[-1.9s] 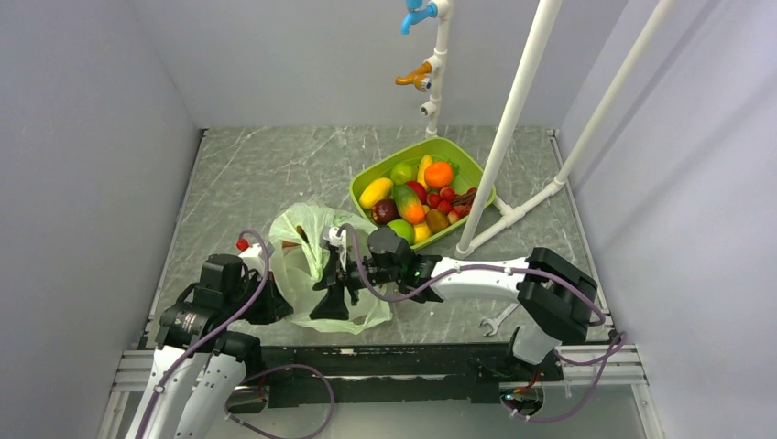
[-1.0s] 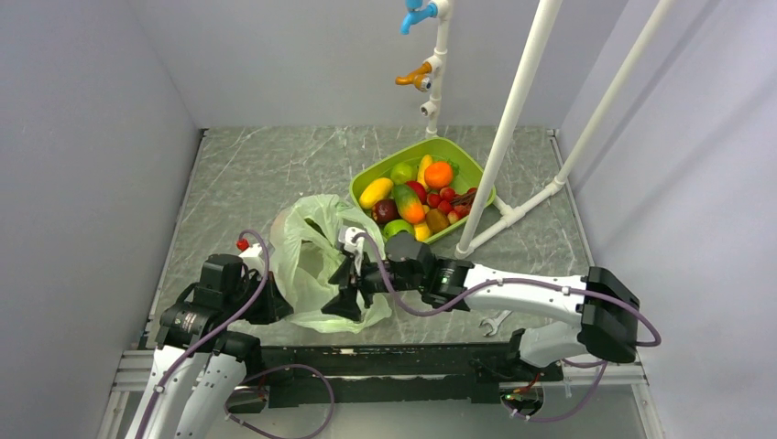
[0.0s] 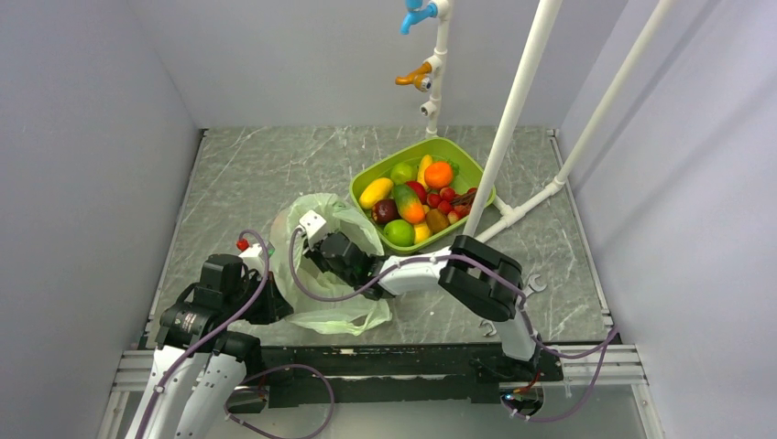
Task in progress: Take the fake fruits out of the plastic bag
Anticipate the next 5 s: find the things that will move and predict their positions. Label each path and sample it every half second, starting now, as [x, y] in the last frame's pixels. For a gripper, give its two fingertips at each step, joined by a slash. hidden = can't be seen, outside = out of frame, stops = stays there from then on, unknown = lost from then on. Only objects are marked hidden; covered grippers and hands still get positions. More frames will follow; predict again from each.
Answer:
dark green avocado: hidden hidden hidden hidden hidden [318, 293] [328, 265] hidden hidden hidden hidden
robot's right gripper: [309, 245]/[312, 242] [307, 234]/[322, 221] [305, 239]/[322, 223] [310, 245]/[326, 231] [293, 250]/[306, 232] [313, 304]/[320, 287] [320, 278]/[328, 258] [366, 225]/[387, 212] [399, 197]/[422, 194] [400, 170]/[420, 166] [401, 177]/[431, 170]

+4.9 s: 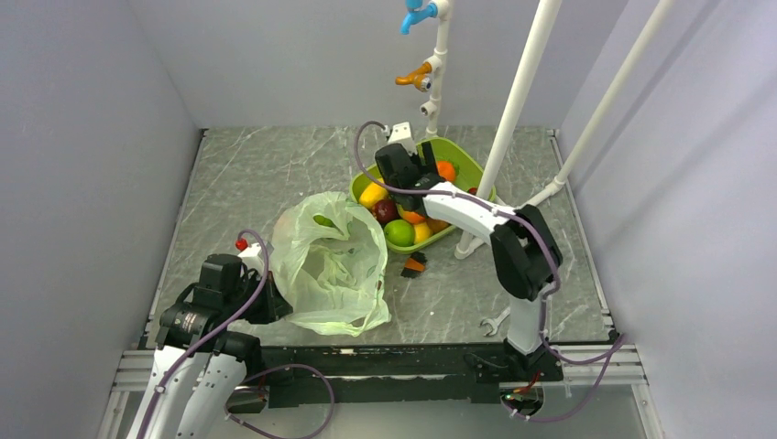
pink-orange peach: [289, 226] [289, 226] [289, 226] [289, 226] [287, 229] hidden hidden hidden [310, 252] [327, 254] [364, 220]
robot's right gripper: [401, 174]/[430, 167] [386, 208]/[415, 196] [333, 260]/[344, 241] [308, 264]/[316, 253] [291, 250]/[306, 236] [278, 239]/[301, 221] [268, 238]/[289, 219] [279, 243]/[297, 225] [294, 250]/[313, 231] [315, 270]/[330, 248] [342, 230]/[366, 212]

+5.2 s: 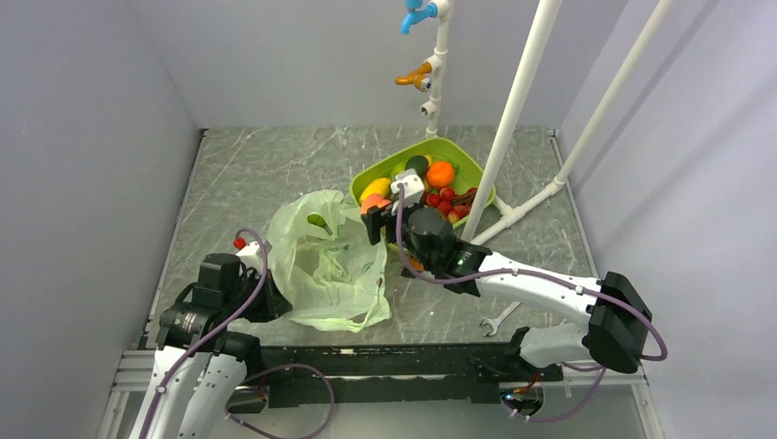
pink-orange peach: [376, 207] [410, 177] hidden hidden hidden hidden [427, 190] stops
round orange: [441, 175] [441, 175] [445, 174] [457, 175] [467, 178] stops
robot's right gripper: [365, 213]/[392, 200] [393, 173]/[422, 171] [413, 178]/[440, 177] [412, 189]/[440, 188] [407, 185]/[439, 183] [365, 216]/[390, 202] [313, 268]/[320, 257] [301, 256]/[310, 246] [295, 229]/[313, 217] [297, 222]/[322, 206] [296, 220]/[320, 206]

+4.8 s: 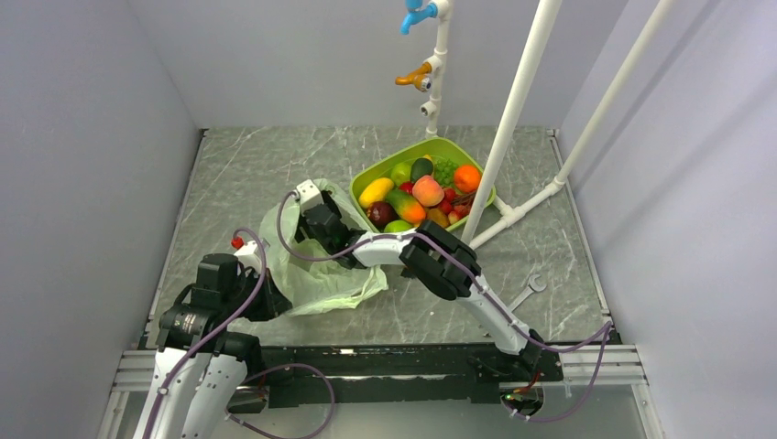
bumpy light green fruit: hidden hidden hidden [319, 254] [321, 257] [358, 211] hidden hidden hidden hidden [392, 176]
robot's left gripper: [291, 304]/[291, 304] [291, 303]/[291, 303] [291, 303]/[291, 303] [291, 303]/[291, 303] [291, 303]/[291, 303] [290, 303]/[290, 303] [290, 302]/[290, 302] [290, 302]/[290, 302] [290, 302]/[290, 302] [290, 303]/[290, 303] [258, 253]/[258, 253]
robot's right gripper: [295, 220]/[319, 205] [301, 216]/[317, 207] [310, 217]/[327, 206] [320, 268]/[332, 253] [319, 277]/[328, 260] [348, 220]/[366, 204] [389, 180]/[411, 174] [380, 174]/[399, 169] [382, 182]/[407, 175] [381, 187]/[410, 180] [389, 196]/[419, 187]

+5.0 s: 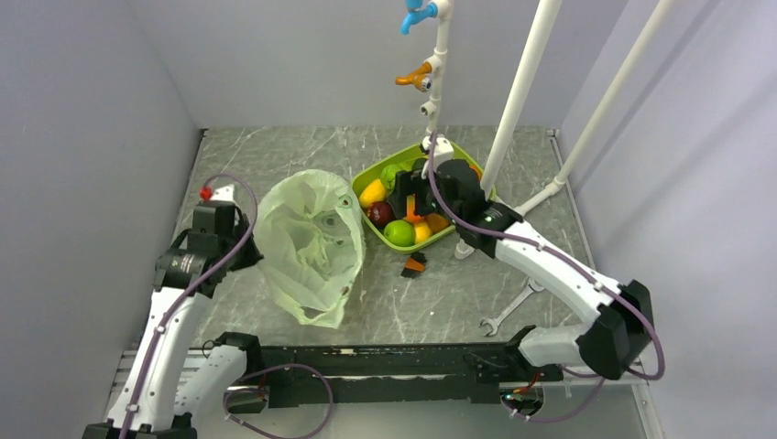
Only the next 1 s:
pale green plastic bag: [310, 246] [273, 241] [252, 248]
robot's left gripper: [257, 252]/[257, 252] [200, 228]/[211, 224] [178, 190]/[225, 176]
robot's right gripper: [390, 197]/[419, 188] [406, 205]/[435, 193] [440, 203]/[477, 192]

